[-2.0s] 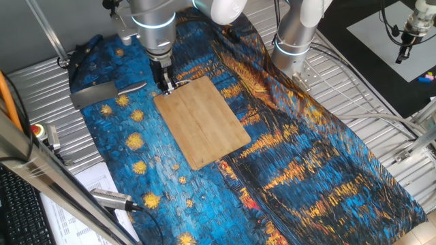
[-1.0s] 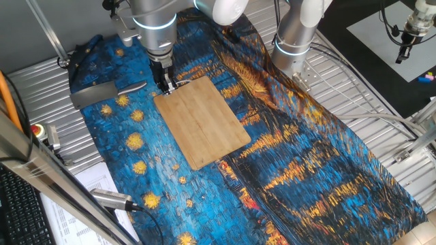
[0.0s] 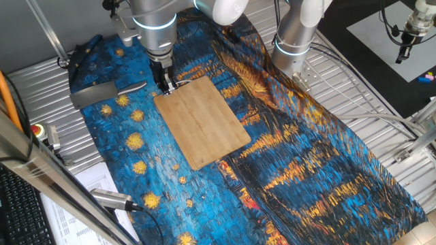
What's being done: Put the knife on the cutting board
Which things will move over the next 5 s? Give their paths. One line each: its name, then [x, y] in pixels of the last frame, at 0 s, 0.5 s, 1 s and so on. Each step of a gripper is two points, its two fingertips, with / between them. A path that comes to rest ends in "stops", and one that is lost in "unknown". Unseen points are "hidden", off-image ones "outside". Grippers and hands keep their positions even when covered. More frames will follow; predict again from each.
gripper: [166, 94]/[166, 94] [166, 94]/[166, 94] [166, 94]/[166, 94] [165, 95]/[165, 95] [166, 95]/[166, 95] [147, 92]/[147, 92] [126, 83]/[126, 83] [121, 82]/[121, 82] [124, 82]/[124, 82] stops

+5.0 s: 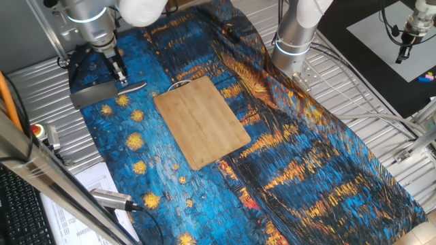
gripper: [125, 83]/[125, 83] [124, 81]/[124, 81] [119, 78]/[119, 78] [122, 79]/[122, 79] [122, 82]/[122, 81] [122, 87]/[118, 81] [123, 88]/[118, 81] [123, 90]/[118, 84] [125, 91]/[120, 84] stops

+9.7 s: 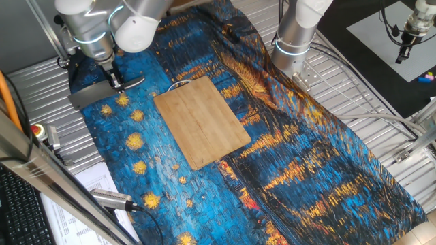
steel cleaver knife: [102, 91] [102, 92] [103, 93] [103, 94] [108, 97] [114, 100] [121, 103] [131, 104] [142, 105] [146, 106] [146, 106]
gripper: [123, 92]/[121, 87] [125, 92]/[123, 87] [125, 93]/[123, 88] [125, 93]/[123, 89] [134, 94]/[132, 90] [143, 99]/[140, 95] [142, 100]/[139, 95] [151, 99]/[148, 95] [167, 104]/[165, 100] stops

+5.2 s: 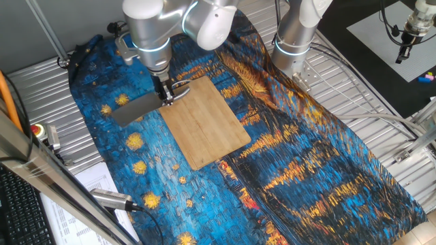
steel cleaver knife: [146, 106] [146, 104] [157, 108] [165, 110] [176, 112] [183, 115] [187, 120] [191, 125] [196, 128] [202, 130] [207, 132]
gripper: [168, 104]/[165, 100] [168, 104]/[166, 99] [177, 107]/[175, 102] [186, 109]/[184, 104] [200, 111]/[197, 106] [206, 114]/[204, 109] [208, 114]/[205, 110] [209, 114]/[204, 111] stops

